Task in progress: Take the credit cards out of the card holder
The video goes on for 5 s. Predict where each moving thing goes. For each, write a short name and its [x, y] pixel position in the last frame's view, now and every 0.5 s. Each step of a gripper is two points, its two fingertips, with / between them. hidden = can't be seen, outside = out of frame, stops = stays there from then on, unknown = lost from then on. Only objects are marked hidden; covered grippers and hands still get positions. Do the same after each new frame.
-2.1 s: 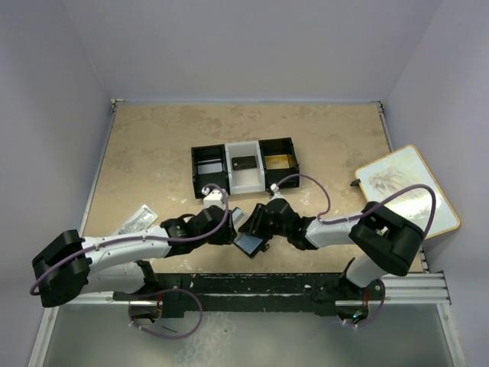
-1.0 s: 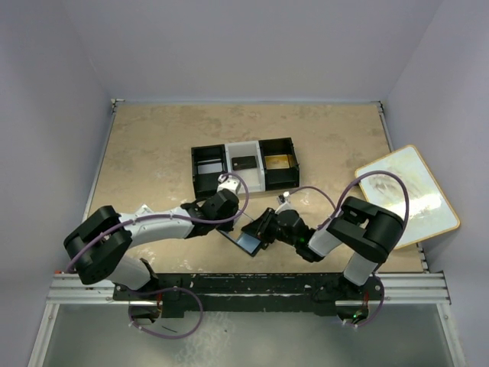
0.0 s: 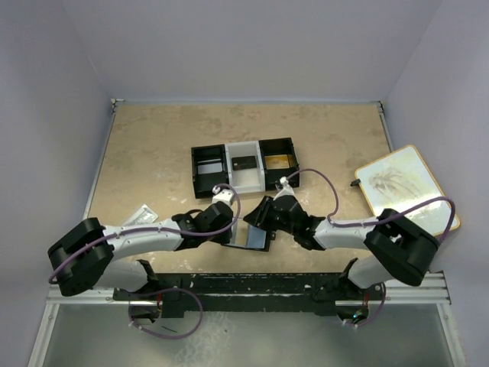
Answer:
right gripper: [244, 219]/[249, 225] [236, 225]/[239, 230] [240, 229]/[245, 234] [243, 231]/[248, 236] stops

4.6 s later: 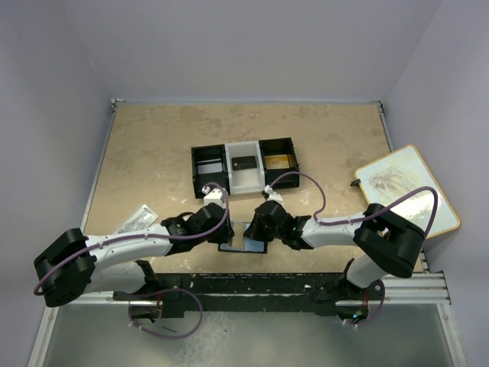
left gripper: [233, 233]/[229, 242] [235, 234]/[231, 244] [235, 234]/[231, 244] [237, 235]/[233, 244] [238, 236]/[234, 245] [238, 236]/[232, 244] [238, 237]/[233, 246] [239, 238]/[233, 246] [239, 237]/[234, 246] [241, 236]/[235, 245] [246, 236]/[241, 245]

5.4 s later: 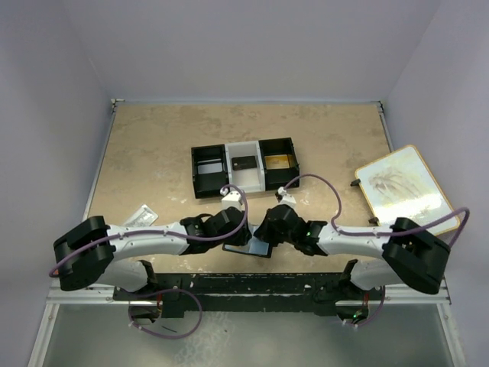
gold credit card: hidden hidden [251, 240] [254, 241] [256, 241] [260, 242] stops
left gripper: [250, 236]/[244, 245] [261, 240]/[256, 249] [255, 231]/[248, 241] [233, 223]/[229, 232] [237, 226]/[232, 235] [238, 232]/[234, 240] stops
right gripper: [254, 233]/[259, 239] [278, 230]/[283, 238] [275, 225]/[281, 233] [248, 230]/[254, 236] [247, 238]/[254, 242] [249, 240]/[255, 244] [250, 241]/[256, 244] [250, 240]/[255, 244] [250, 239]/[255, 242] stops

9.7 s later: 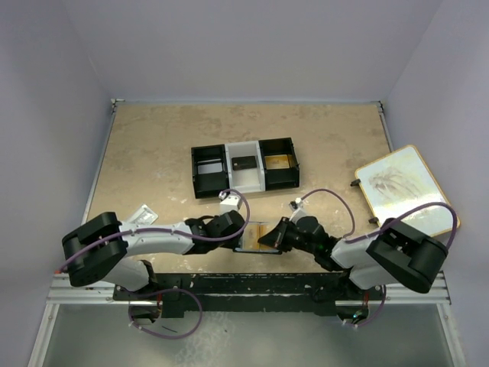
left gripper: [241, 241]/[236, 248] [242, 241]/[238, 248] [239, 239]/[235, 247] [248, 240]/[243, 248] [246, 242]/[241, 250] [246, 242]/[241, 250] [246, 242]/[241, 250] [248, 242]/[243, 249] [251, 240]/[246, 248] stops

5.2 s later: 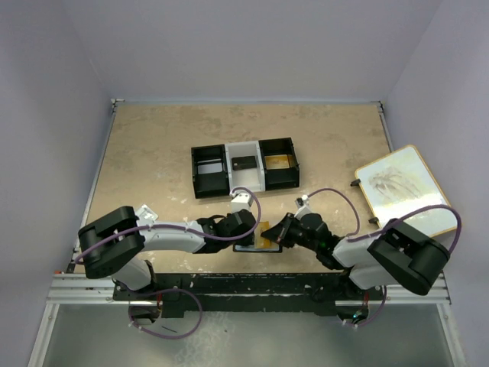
gold credit card: [265, 234] [270, 227] [276, 202] [294, 156] [279, 156] [273, 162] [267, 168] [272, 164] [273, 164] hidden hidden
left gripper: [254, 239]/[248, 246] [250, 237]/[245, 245] [241, 225]/[237, 233] [207, 193]/[200, 201] [149, 168]/[140, 170] [145, 165]/[136, 167] stops
right gripper: [261, 234]/[264, 237] [268, 226]/[271, 229] [275, 203]/[278, 206] [294, 157]/[295, 161] [279, 157]/[281, 161] [273, 161]/[275, 164] [267, 164]/[269, 167] [272, 156]/[279, 165] [270, 158]/[276, 164] [268, 162]/[273, 166] [266, 164]/[272, 168]

